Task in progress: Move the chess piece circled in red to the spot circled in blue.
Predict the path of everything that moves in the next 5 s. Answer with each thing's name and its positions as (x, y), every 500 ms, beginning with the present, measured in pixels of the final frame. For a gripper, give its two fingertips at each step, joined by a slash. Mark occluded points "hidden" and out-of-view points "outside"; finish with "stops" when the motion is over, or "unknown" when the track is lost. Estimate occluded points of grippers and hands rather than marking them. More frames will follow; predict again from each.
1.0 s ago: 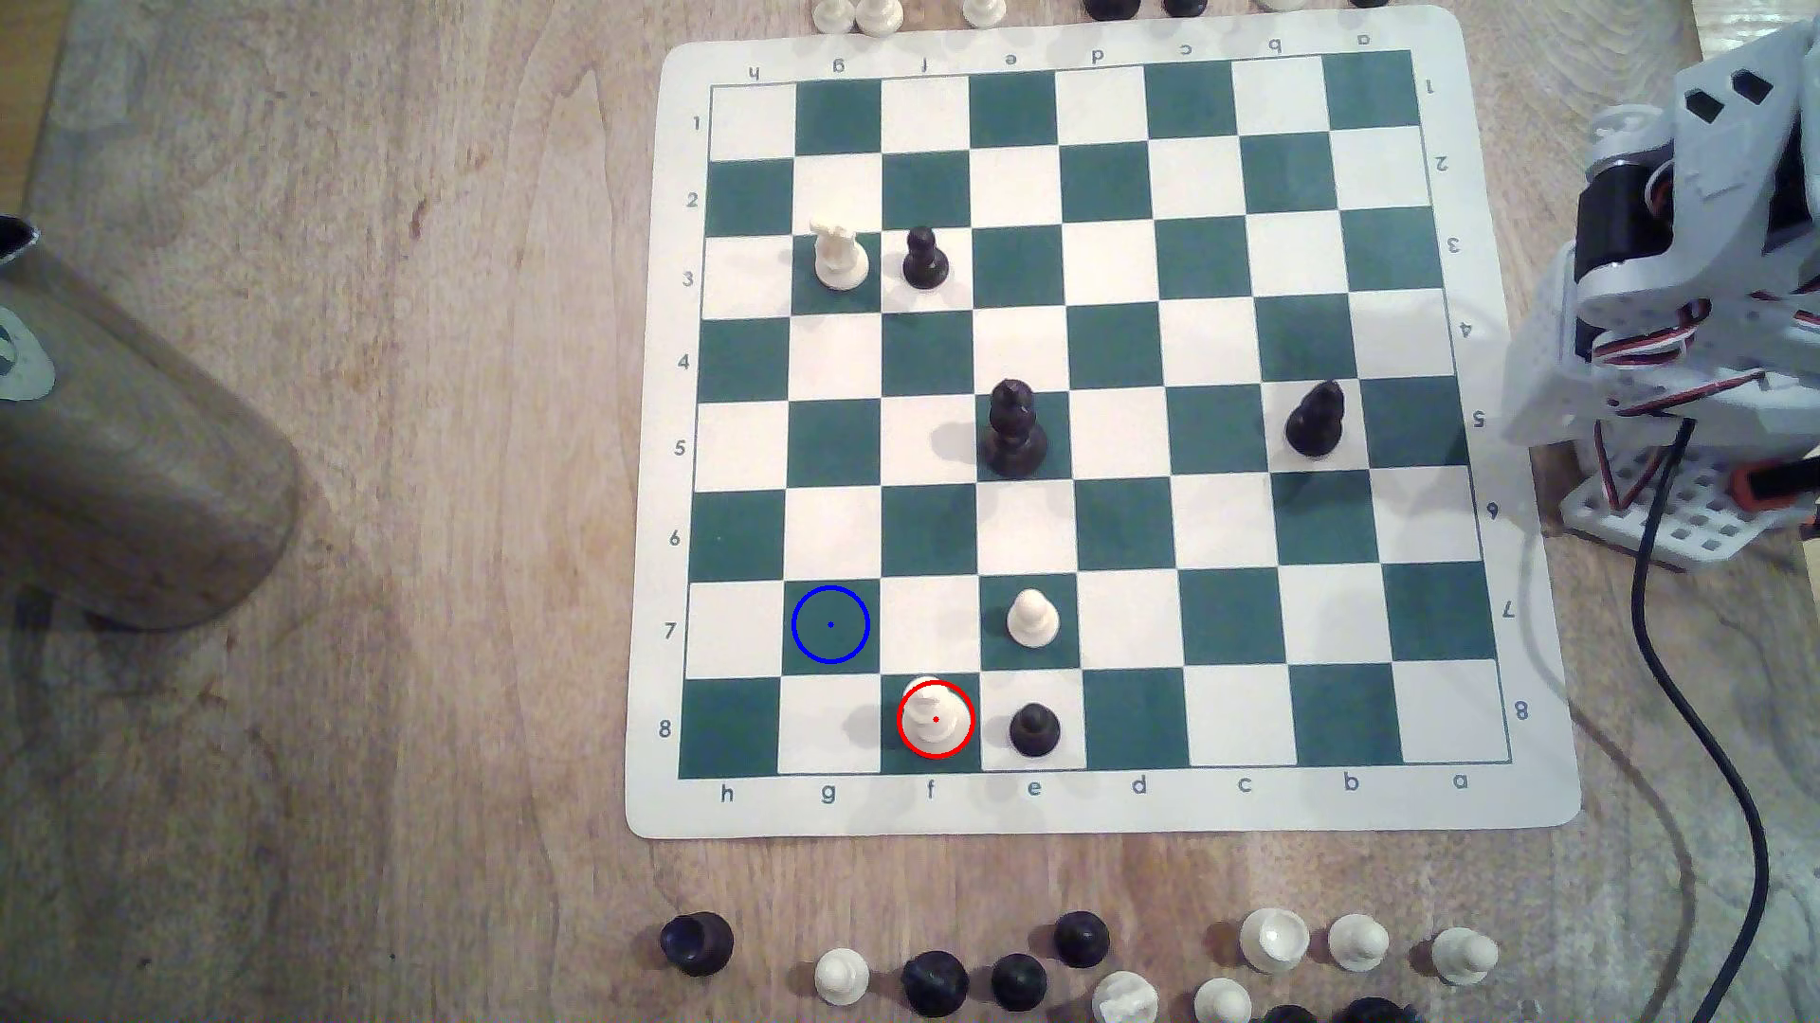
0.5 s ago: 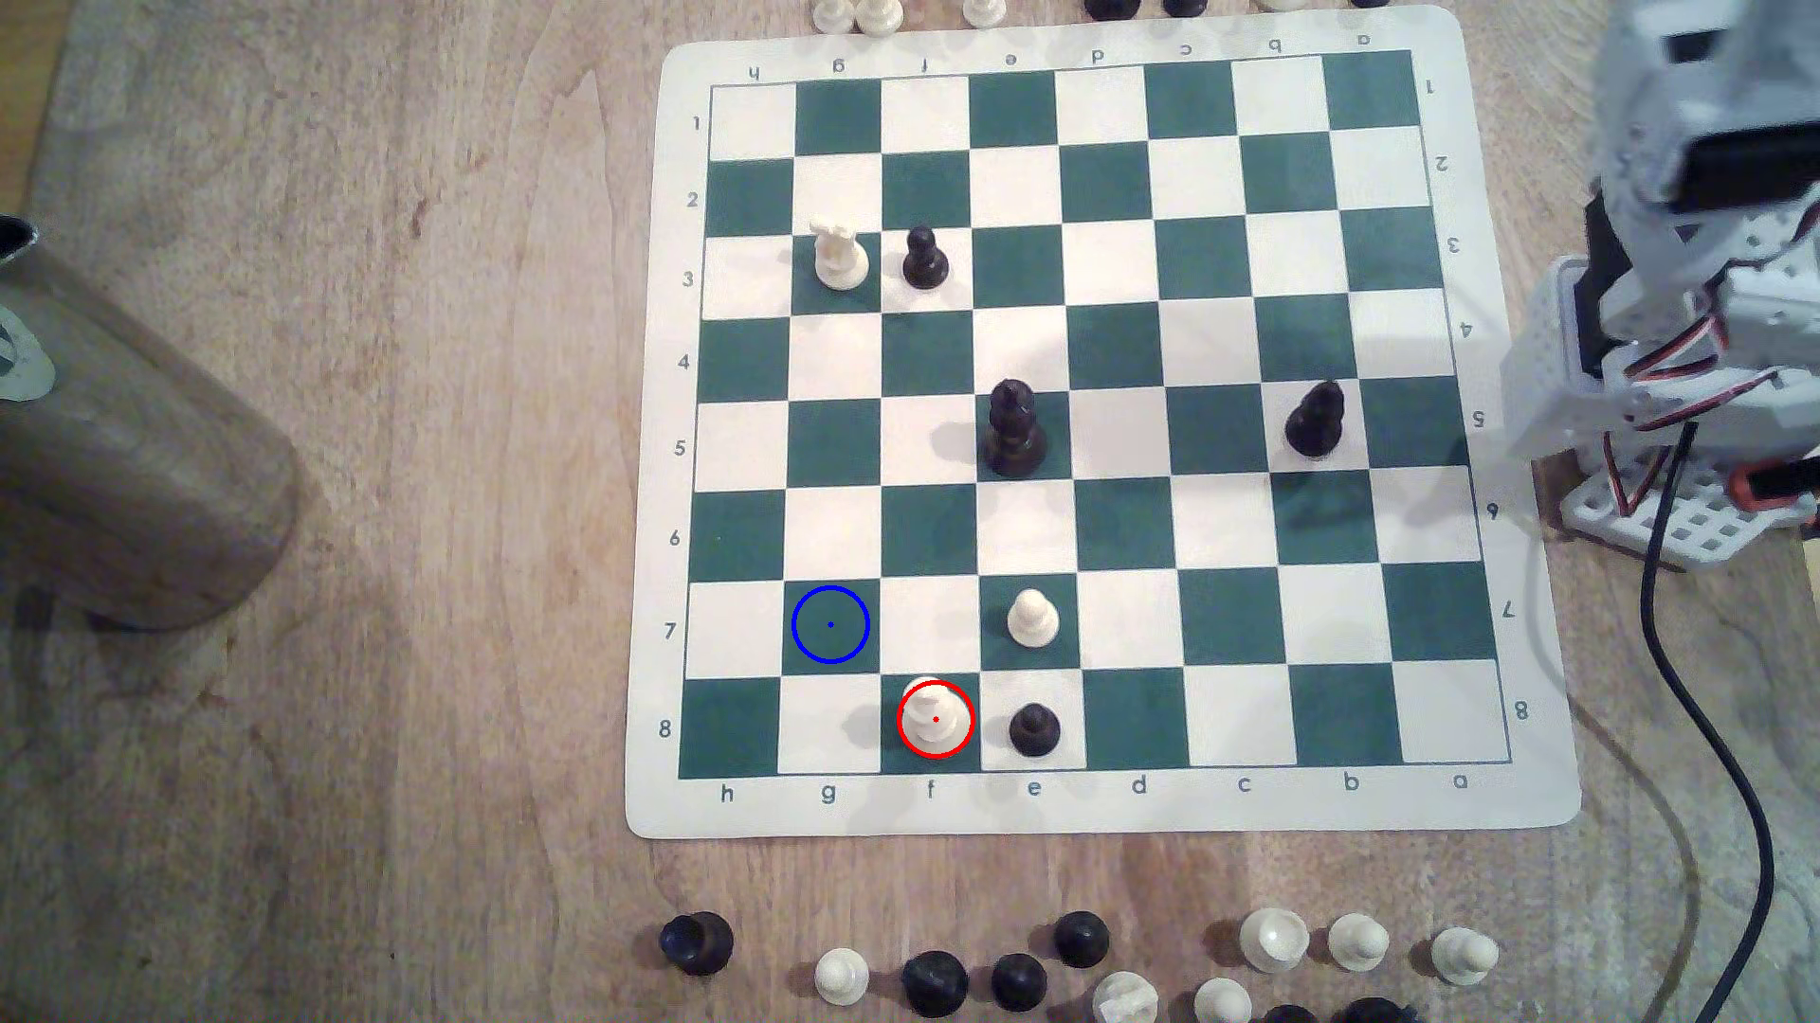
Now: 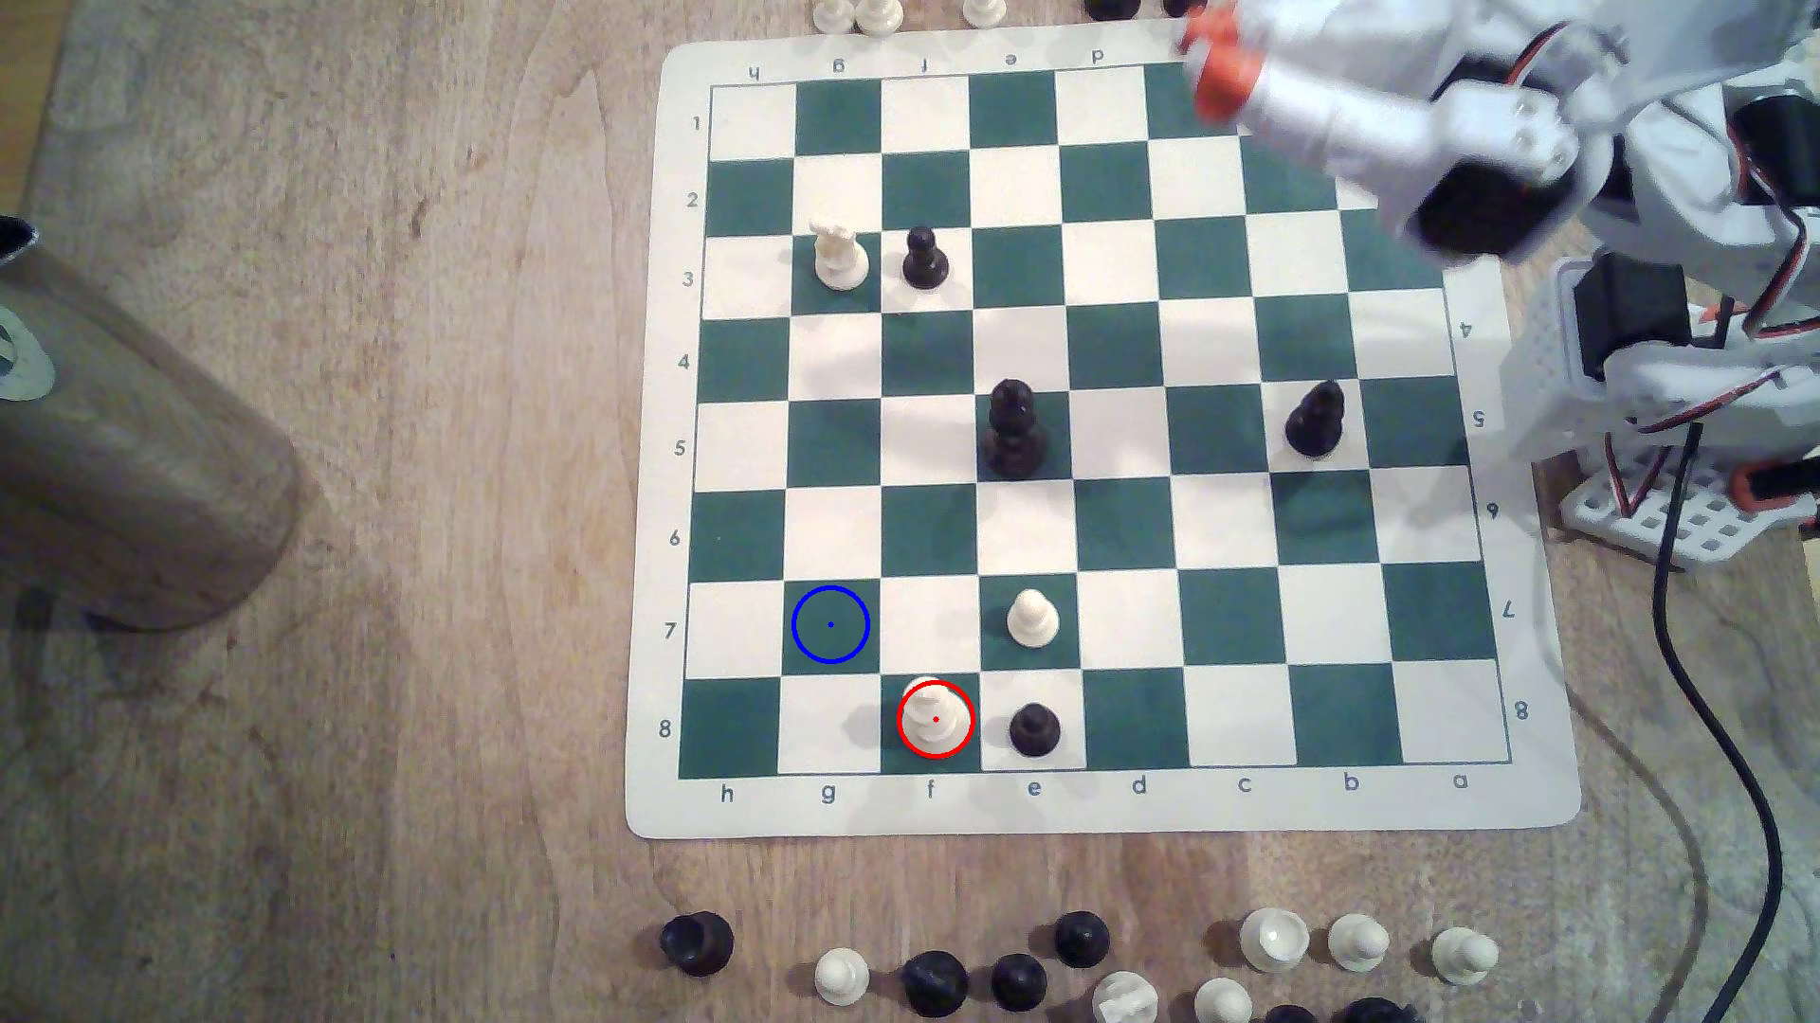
white chess piece: (933, 713) (933, 713) (933, 713) (933, 713) (933, 713) (933, 713) (933, 713) (933, 713) (933, 710) (856, 651) (830, 605)
gripper: (1159, 78)/(1159, 78) (1143, 362)/(1152, 389) (1118, 543)/(1170, 636) (1071, 624)/(1124, 714) (985, 651)/(1029, 737) (913, 665)/(948, 745) (906, 695)/(935, 761) (899, 698)/(917, 743) (903, 704)/(913, 729) (838, 621)/(845, 648) (793, 573)/(797, 598)

